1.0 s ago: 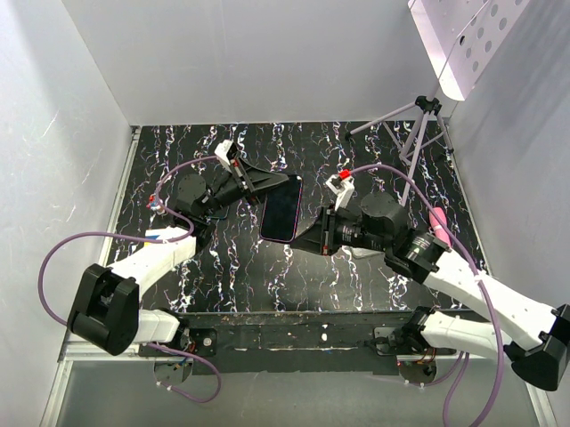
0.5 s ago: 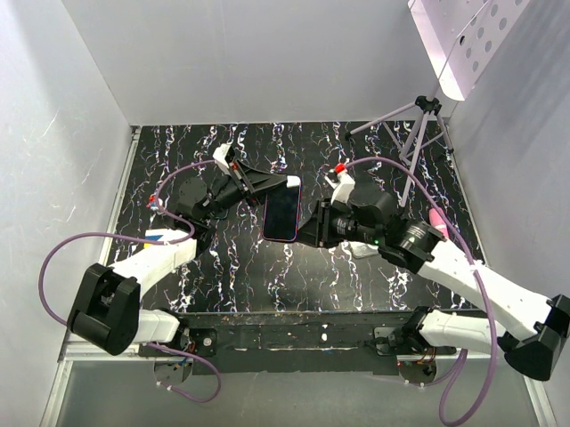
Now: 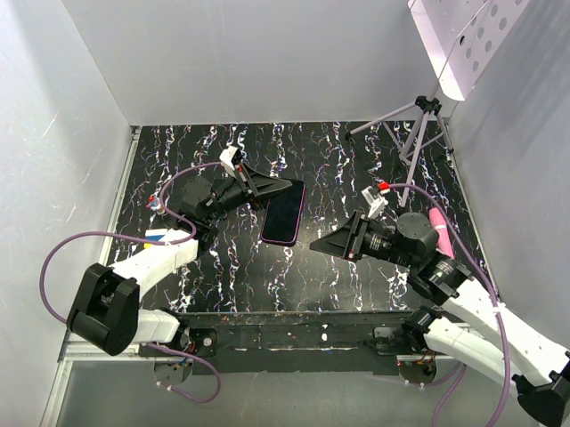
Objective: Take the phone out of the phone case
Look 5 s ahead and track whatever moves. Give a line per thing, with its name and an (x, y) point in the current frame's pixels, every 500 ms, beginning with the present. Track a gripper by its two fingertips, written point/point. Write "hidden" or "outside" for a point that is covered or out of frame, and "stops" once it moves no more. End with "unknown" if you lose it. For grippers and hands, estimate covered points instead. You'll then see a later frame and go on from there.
dark phone with purple rim: (283, 213) (284, 213) (284, 213) (284, 213) (290, 220) (327, 203) (338, 202) (339, 203) (341, 203) (344, 202) (357, 203)
black phone case: (283, 213) (284, 213) (284, 213) (284, 213) (290, 220) (327, 203) (338, 202) (339, 203) (341, 203) (342, 212) (355, 265)
robot's left gripper: (291, 185)/(290, 183) (292, 186)/(291, 184) (292, 185)/(292, 184) (292, 185)/(291, 184) (300, 192)/(300, 190) (269, 197)/(288, 193) (291, 219)/(295, 221) (305, 219)/(306, 219) (315, 224)/(315, 224) (316, 220)/(317, 219) (338, 267)/(339, 267)
robot's right gripper: (311, 244)/(314, 245) (297, 233)/(296, 234) (303, 237)/(303, 238) (293, 235)/(293, 236) (287, 236)/(287, 237) (318, 220)/(317, 221) (329, 218)/(329, 219) (331, 218)/(330, 219) (330, 220)/(330, 220) (331, 221)/(330, 222) (344, 222)/(343, 223)

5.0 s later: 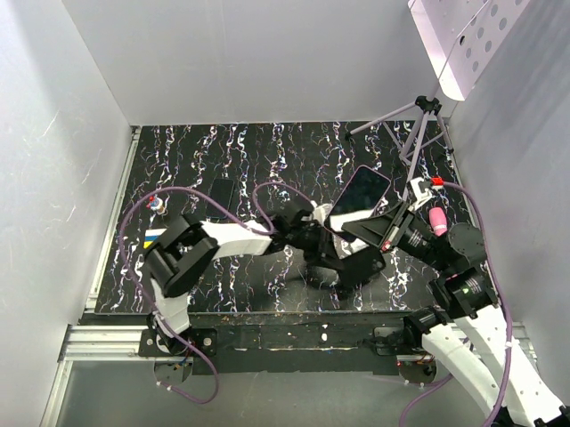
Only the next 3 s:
dark phone with purple rim: (358, 204) (331, 208) (291, 202) (257, 196) (242, 198) stops
robot's left gripper: (341, 267)/(343, 267) (311, 250)/(331, 246) (209, 207)/(239, 205) (200, 223)/(231, 221) (204, 224)/(235, 222) (209, 217)/(239, 214) (214, 215)/(244, 211)
robot's right gripper: (344, 223)/(344, 223) (340, 230)/(341, 230) (287, 220)/(288, 221) (242, 211)/(243, 212) (235, 204)/(253, 212) (304, 239)/(328, 241) (369, 252)/(387, 247)

